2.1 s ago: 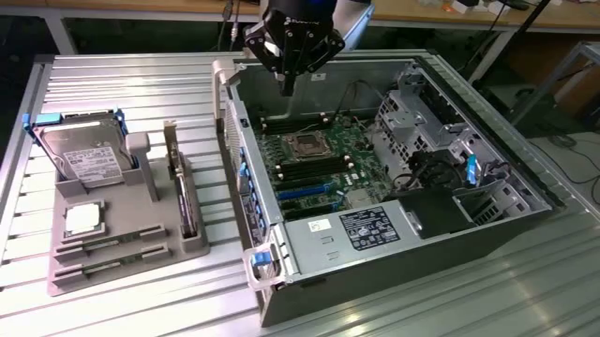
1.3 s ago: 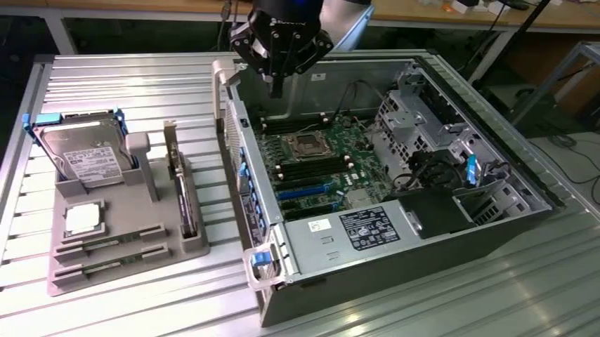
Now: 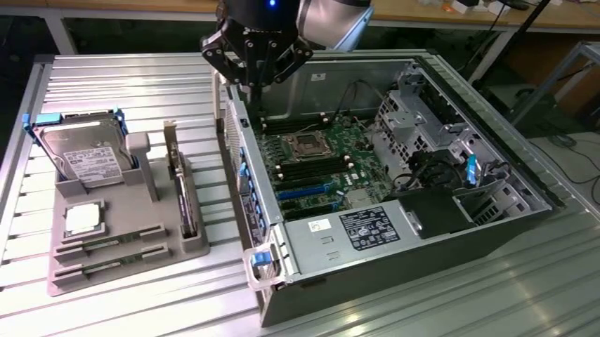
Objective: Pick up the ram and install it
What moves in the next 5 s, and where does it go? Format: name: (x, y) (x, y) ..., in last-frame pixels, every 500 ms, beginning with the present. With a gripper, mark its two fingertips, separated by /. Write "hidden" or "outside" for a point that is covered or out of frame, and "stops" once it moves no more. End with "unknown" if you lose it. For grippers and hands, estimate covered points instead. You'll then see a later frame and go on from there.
gripper: (256, 104)/(256, 104) (244, 110)/(244, 110) (231, 115)/(231, 115) (212, 122)/(212, 122) (196, 126)/(196, 126) (177, 132)/(177, 132) (156, 138)/(155, 138) (129, 147)/(129, 147) (112, 153)/(112, 153) (94, 160)/(94, 160) (87, 162)/(87, 162)

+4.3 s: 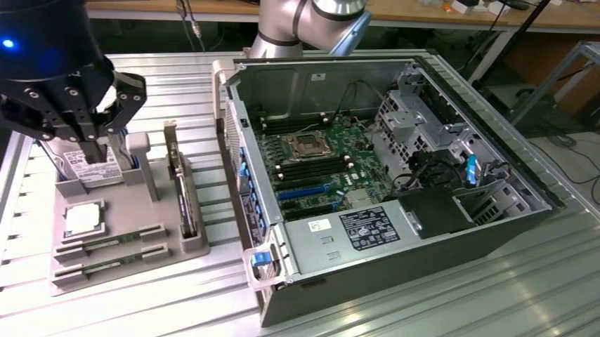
gripper: (102, 157)/(102, 157) (87, 162)/(87, 162) (87, 162)/(87, 162) (87, 162)/(87, 162) (86, 162)/(86, 162) (85, 162)/(85, 162) (84, 162)/(83, 162) (82, 162)/(82, 162) stops

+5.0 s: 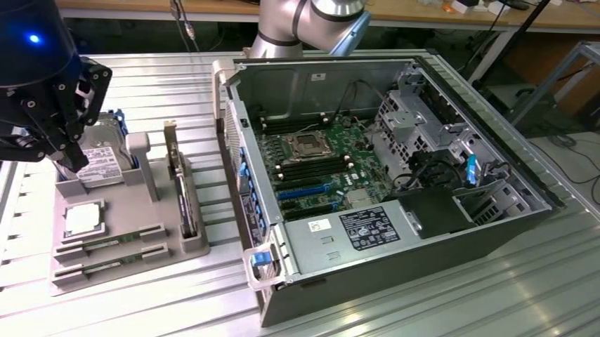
gripper: (79, 163)/(79, 163) (78, 163)/(77, 163) (76, 164)/(76, 164) (75, 166)/(75, 166) (77, 170)/(77, 170) (78, 174)/(78, 174) (82, 181)/(82, 181) (86, 187)/(86, 187) (87, 192)/(87, 192) (91, 194)/(89, 204) (93, 199)/(92, 209)

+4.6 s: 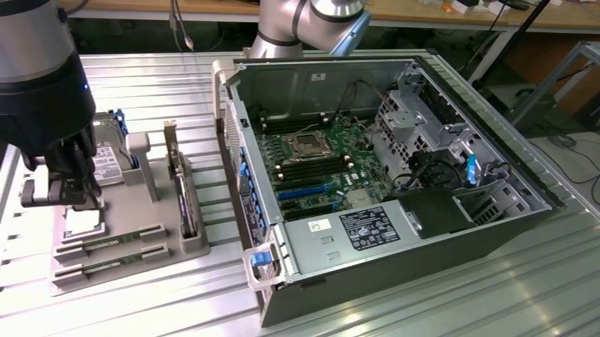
gripper: (91, 195)/(89, 205) (94, 199)/(92, 209) (95, 200)/(94, 210) (98, 203)/(96, 213) (101, 208)/(99, 227) (104, 214)/(102, 234) (107, 221)/(105, 240) (109, 224)/(107, 244) (112, 230)/(111, 249) (114, 233)/(113, 252) (116, 236)/(115, 255)

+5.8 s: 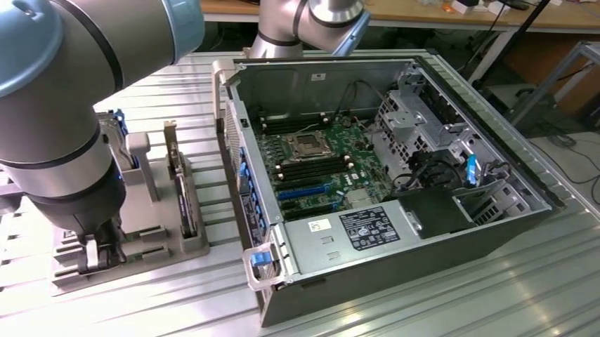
gripper: (118, 241)/(118, 260) (120, 245)/(120, 263) (121, 247)/(122, 265) (123, 248)/(124, 266) (123, 248)/(124, 266) (124, 249)/(125, 267) (123, 251)/(124, 269) (120, 252)/(121, 270) (120, 253)/(121, 270) (120, 255)/(121, 269) (121, 258)/(121, 266)

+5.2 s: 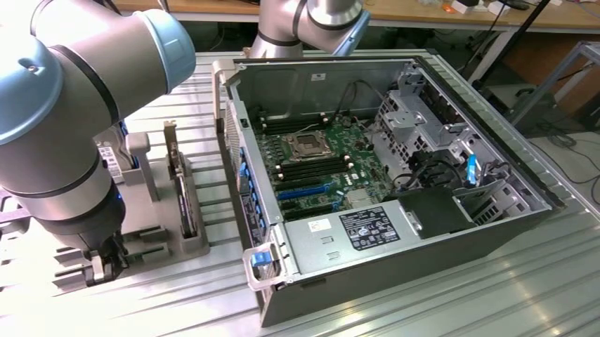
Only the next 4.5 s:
green RAM stick: (112, 264) (112, 264) (111, 264) (109, 263) (107, 260) (105, 257) (103, 254) (101, 251) (97, 247) (94, 243)
gripper: (121, 258)/(121, 266) (121, 260)/(121, 263) (121, 260)/(121, 263) (120, 259)/(120, 262) (119, 258)/(119, 260) (118, 256)/(118, 258) (116, 254)/(116, 256) (113, 250)/(113, 253) (109, 244)/(109, 247) (106, 240)/(106, 243)

